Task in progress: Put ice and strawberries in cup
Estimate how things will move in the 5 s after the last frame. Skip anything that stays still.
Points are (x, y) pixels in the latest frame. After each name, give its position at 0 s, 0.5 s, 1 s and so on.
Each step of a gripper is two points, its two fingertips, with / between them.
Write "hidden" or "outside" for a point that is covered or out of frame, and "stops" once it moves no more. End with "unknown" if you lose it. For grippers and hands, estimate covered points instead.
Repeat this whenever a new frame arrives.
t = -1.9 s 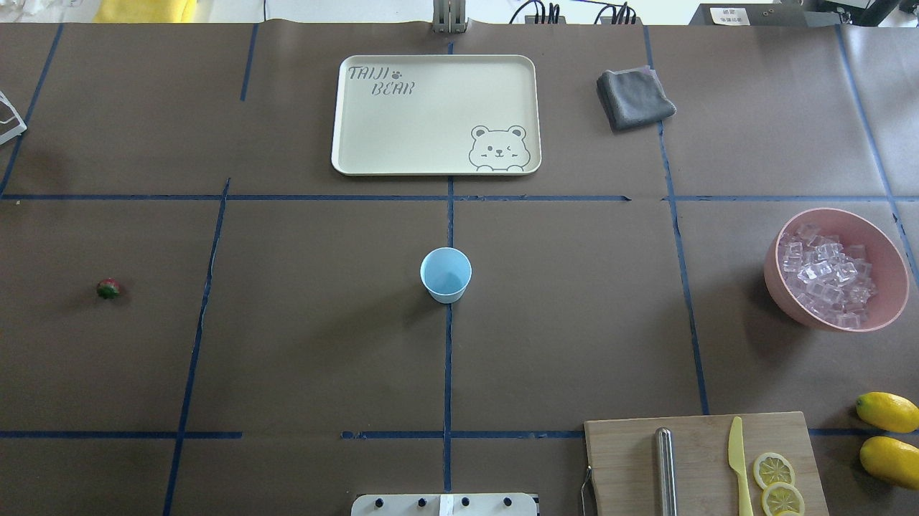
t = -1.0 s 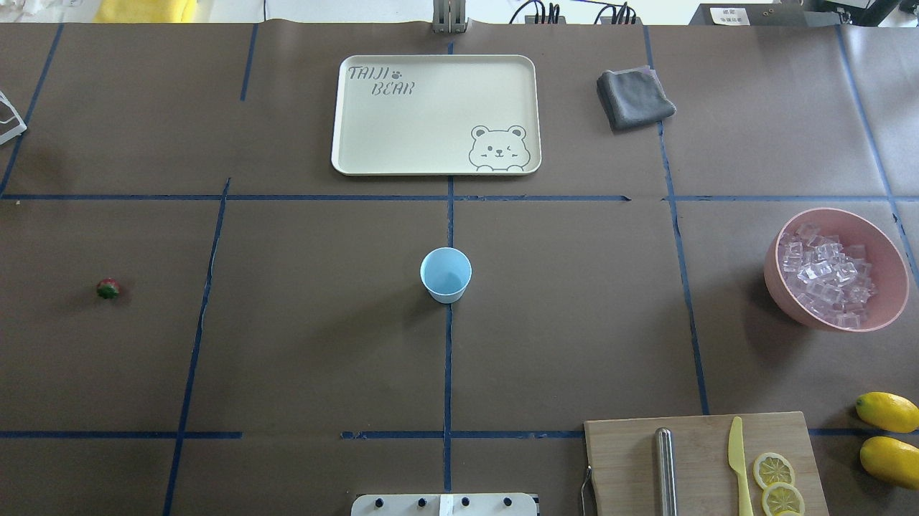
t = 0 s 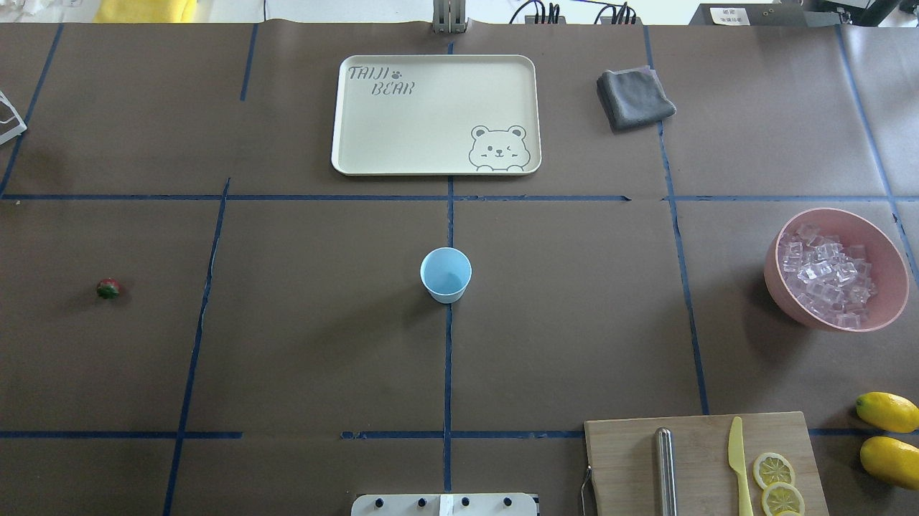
clear ice cube: (831, 291) (831, 291) (831, 291) (831, 291) (831, 291) (831, 291) (833, 290) (840, 286) (846, 281) (857, 274) (781, 242)
right gripper: outside outside outside outside (837, 288)/(850, 300) (832, 288)/(846, 300) (827, 284)/(840, 294) (835, 280)/(845, 289) (843, 275)/(851, 284) (854, 269)/(861, 278) (778, 237)/(784, 249)

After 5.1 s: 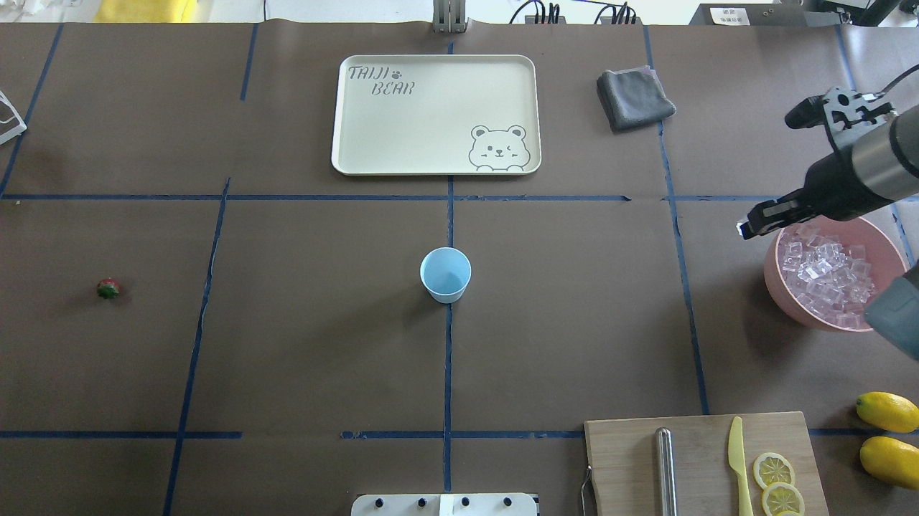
clear ice cube: (744, 229) (599, 240) (501, 265) (458, 265) (445, 268) (444, 282) stops
right gripper: (741, 224)/(747, 236) (592, 239)/(607, 243) (493, 265)/(511, 268) (449, 265)/(468, 269) (432, 266)/(459, 270) (434, 250)/(488, 262) (527, 224)/(588, 239) (661, 220)/(721, 238) (759, 237)/(817, 259) (793, 253)/(849, 276) (801, 260)/(849, 281)

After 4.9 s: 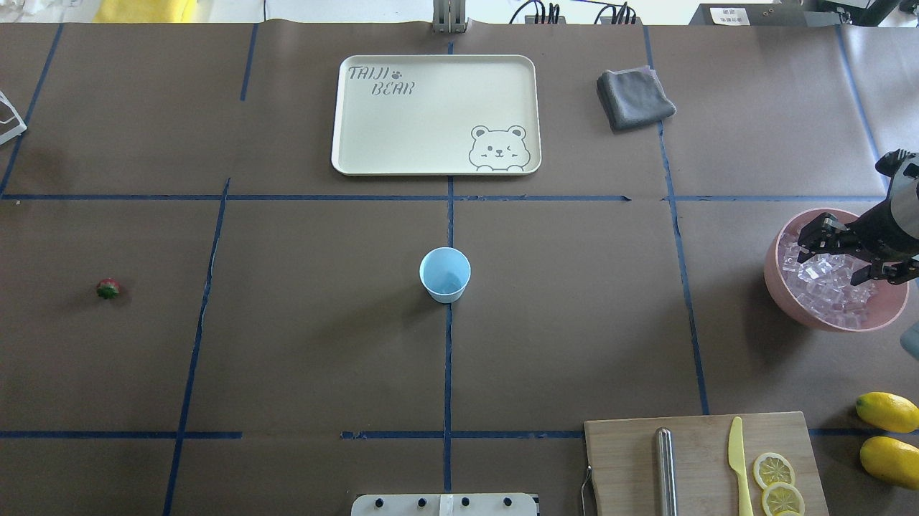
clear ice cube: (814, 271) (815, 271) (813, 267) (805, 256) (797, 245) (684, 239) (535, 253) (471, 265) (450, 264) (448, 276) (448, 281)
right gripper: (800, 259)/(853, 282) (804, 263)/(839, 278) (804, 262)/(826, 272) (795, 251)/(816, 261) (787, 241)/(806, 251) (674, 235)/(691, 247) (525, 249)/(542, 262) (461, 261)/(477, 274) (440, 260)/(458, 272) (429, 257)/(462, 278) (466, 242)/(515, 270)

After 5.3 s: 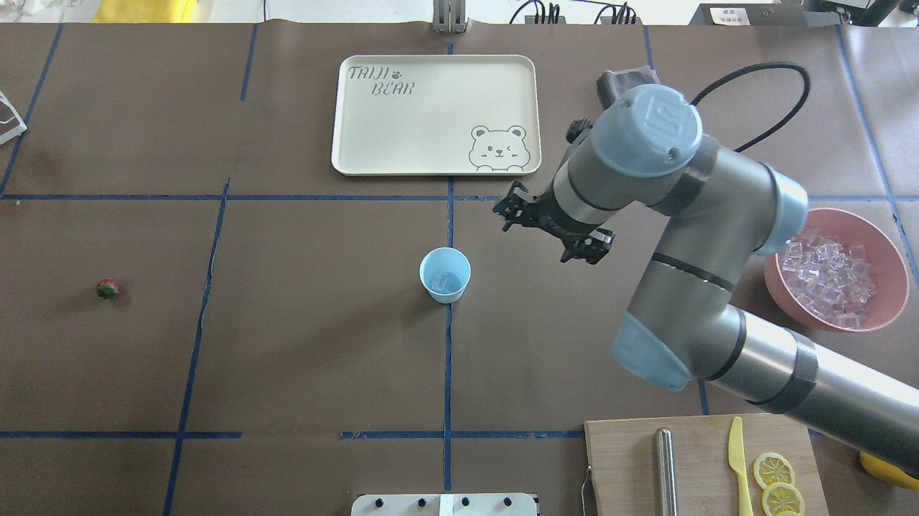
clear ice cube: (830, 255) (830, 255) (830, 255) (830, 255) (830, 255) (830, 255) (830, 256) (831, 257) (808, 257) (708, 253) (609, 249)
right gripper: (504, 228)/(563, 259) (622, 228)/(684, 243) (740, 226)/(767, 233) (788, 229)/(798, 238) (801, 237)/(810, 247) (807, 247)/(817, 257) (813, 251)/(824, 259) (818, 253)/(832, 257) (799, 254)/(815, 256) (699, 250)/(716, 254) (599, 247)/(616, 252)

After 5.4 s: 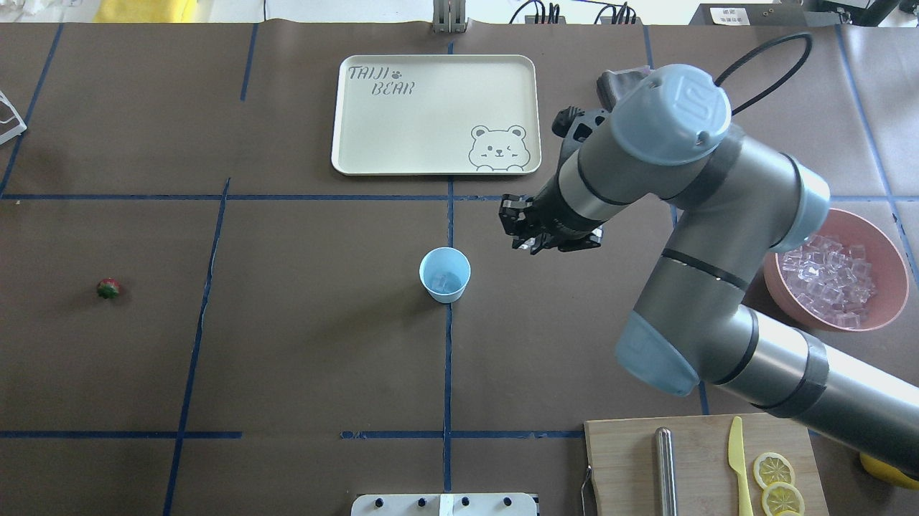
clear ice cube: (527, 245) (480, 264) (448, 277) stops
left gripper: outside outside outside outside outside outside outside (118, 276)/(56, 293) (125, 277)/(68, 292) (124, 278)/(81, 291) (117, 283)/(95, 290)
right gripper: (517, 244)/(534, 251) (471, 262)/(489, 268) (444, 268)/(467, 276) (452, 251)/(491, 265) (463, 235)/(515, 254) (562, 239)/(616, 253) (673, 246)/(731, 253) (747, 251)/(807, 254) stops

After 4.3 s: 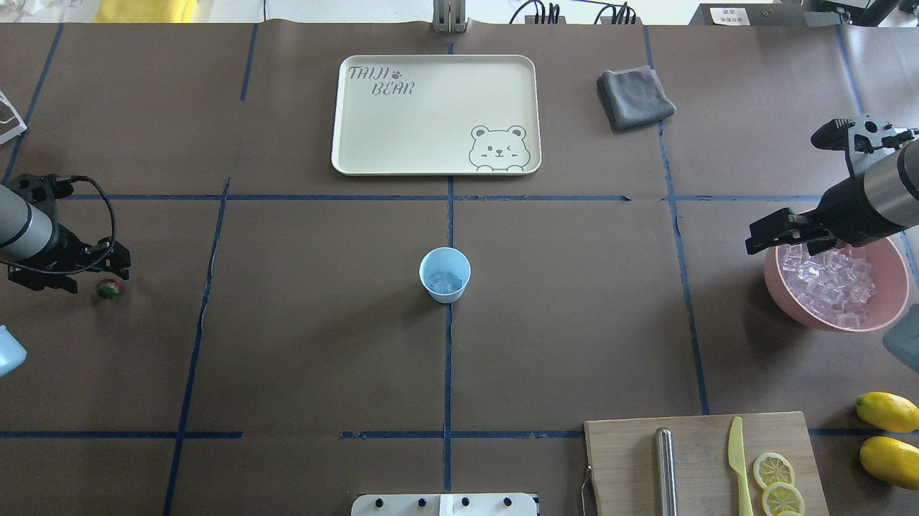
red strawberry: (109, 288) (108, 289) (122, 291) (190, 264) (340, 251) (400, 249) (429, 256) (441, 269) stops
left gripper: (126, 277)/(75, 291) (119, 281)/(89, 290) (130, 284)/(114, 290) (197, 256)/(181, 263) (345, 243)/(331, 254) (404, 242)/(391, 253) (435, 245)/(419, 258) (447, 247)/(425, 266) (429, 226)/(380, 264) (315, 211)/(300, 230) (126, 202)/(117, 216)
right gripper: (748, 251)/(810, 254) (748, 251)/(810, 254) (748, 251)/(810, 254) (758, 249)/(819, 252) (789, 248)/(851, 251) (796, 248)/(858, 251) (797, 248)/(859, 251) (797, 248)/(859, 251) (812, 238)/(874, 241) (880, 218)/(912, 217) outside

